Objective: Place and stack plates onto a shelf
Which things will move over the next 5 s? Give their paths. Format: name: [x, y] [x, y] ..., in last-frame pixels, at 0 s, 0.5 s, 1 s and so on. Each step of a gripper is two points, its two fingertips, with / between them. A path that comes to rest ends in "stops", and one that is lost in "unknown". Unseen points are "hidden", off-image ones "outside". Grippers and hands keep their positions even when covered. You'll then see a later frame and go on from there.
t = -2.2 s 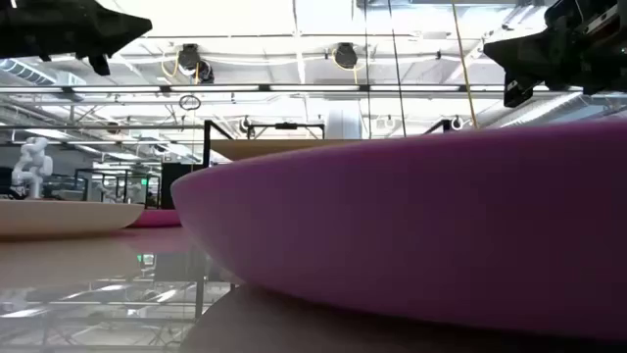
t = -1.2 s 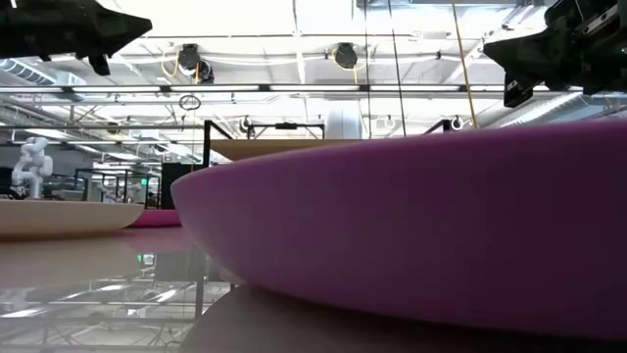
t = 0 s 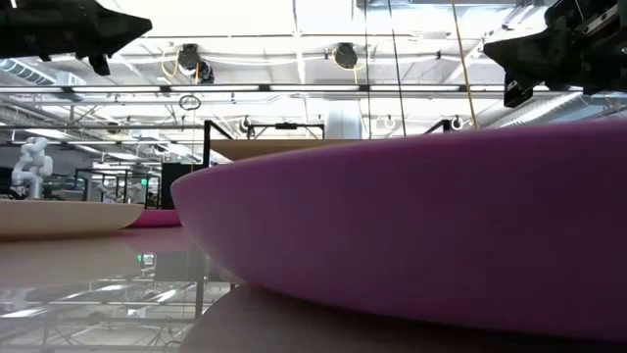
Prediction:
robot's right gripper: [484, 55]/[484, 55] [484, 54]/[484, 54] [484, 34]/[484, 34] [470, 39]/[470, 39] [451, 10]/[442, 22] [431, 92]/[429, 93] [481, 150]/[481, 145] [490, 188]/[493, 182] [491, 211]/[492, 204] [499, 224]/[501, 216] [507, 225]/[508, 223]

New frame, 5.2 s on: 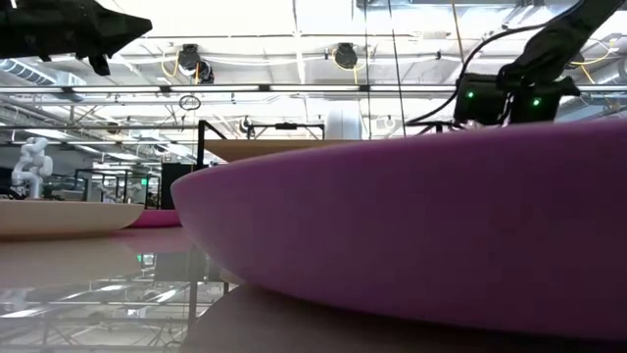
black plate: hidden hidden [406, 64] [391, 90] [376, 117] [380, 126] [372, 123] [369, 129] stops
robot's right gripper: [503, 211]/[504, 210] [474, 148]/[474, 148] [400, 44]/[400, 44] [375, 107]/[375, 107] [375, 121]/[375, 121] [374, 120]/[374, 120] [366, 113]/[366, 112] [357, 131]/[358, 129] [348, 85]/[350, 83] outside outside

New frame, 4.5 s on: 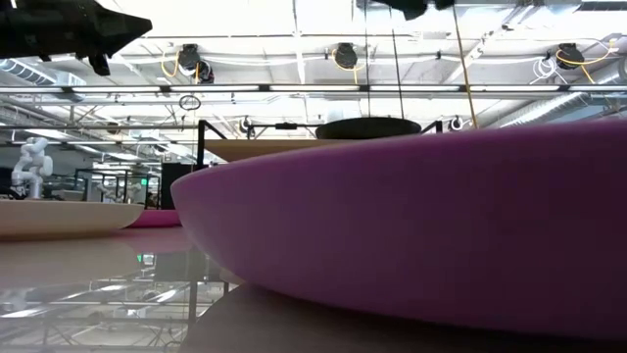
bright pink plate: [159, 218] [159, 218] [159, 218] [159, 218] [159, 218] [159, 218] [159, 218] [156, 209] [177, 177] [236, 121] [296, 64]
robot's left gripper: [152, 24]/[152, 24] [152, 24]/[152, 24] [146, 7]/[146, 7] outside [178, 96]/[178, 96] [154, 173]/[156, 177] [142, 204]/[145, 213] [130, 222]/[133, 226] [145, 172]/[146, 173] [201, 87]/[202, 87] [305, 58]/[305, 58]
robot's right gripper: outside outside outside outside outside outside/[395, 5] outside/[395, 7] outside/[395, 8] [399, 7]/[393, 15] outside/[426, 2] outside

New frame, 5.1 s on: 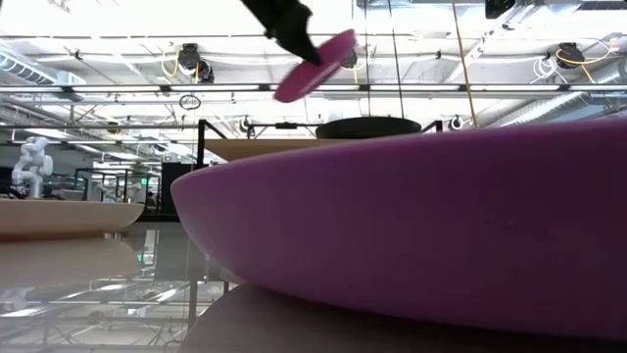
bright pink plate: [315, 66] [373, 87] [362, 102] [364, 108] [365, 118] stops
robot's left gripper: [322, 63]/[322, 63] [365, 90]/[365, 90] [357, 103]/[357, 103] [354, 97]/[355, 101] [351, 86]/[353, 90] outside outside outside outside outside outside
robot's right gripper: outside outside outside outside outside outside [455, 27]/[446, 37] [428, 119]/[424, 126] [403, 163]/[405, 171] [468, 177]/[469, 183] [502, 161]/[497, 171]

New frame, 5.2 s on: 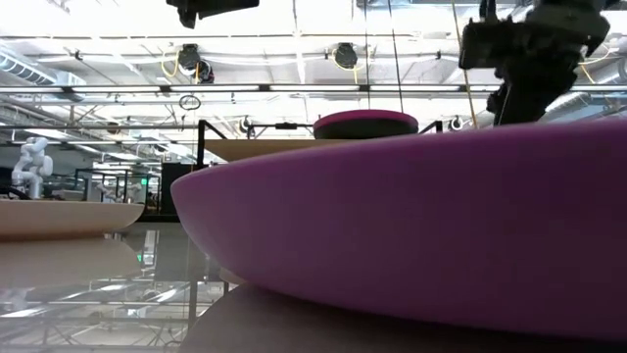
purple plate: hidden hidden hidden hidden [471, 102] [379, 42] [365, 95] [358, 117] [365, 120] stops
robot's left gripper: outside [258, 7]/outside [258, 7]/outside [258, 7]/outside [257, 8]/outside [258, 6]/outside [258, 8]/outside [257, 8]/outside [251, 34]/[253, 26] [217, 115]/[209, 114] [239, 193]/[219, 205]
robot's right gripper: [497, 142]/[491, 151] [543, 212]/[534, 210] [554, 217]/[548, 214] [558, 204]/[558, 204] [493, 43]/[493, 43] [383, 20]/[383, 20] [359, 83]/[359, 83] [354, 96]/[355, 95] [364, 54]/[367, 57] [402, 16]/[400, 21] outside

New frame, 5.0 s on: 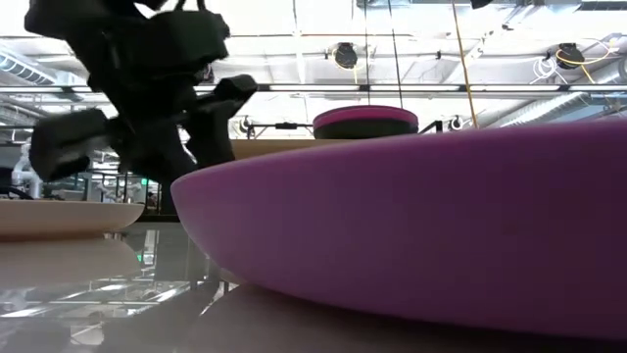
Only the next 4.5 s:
peach plate: hidden hidden [323, 50] [343, 64] [353, 86] [363, 109] [367, 118] stops
robot's left gripper: [242, 196]/[221, 209] [255, 233]/[246, 241] [290, 66]/[289, 67] [324, 70]/[324, 71] [334, 113]/[331, 117] [328, 71]/[326, 83] outside outside outside outside

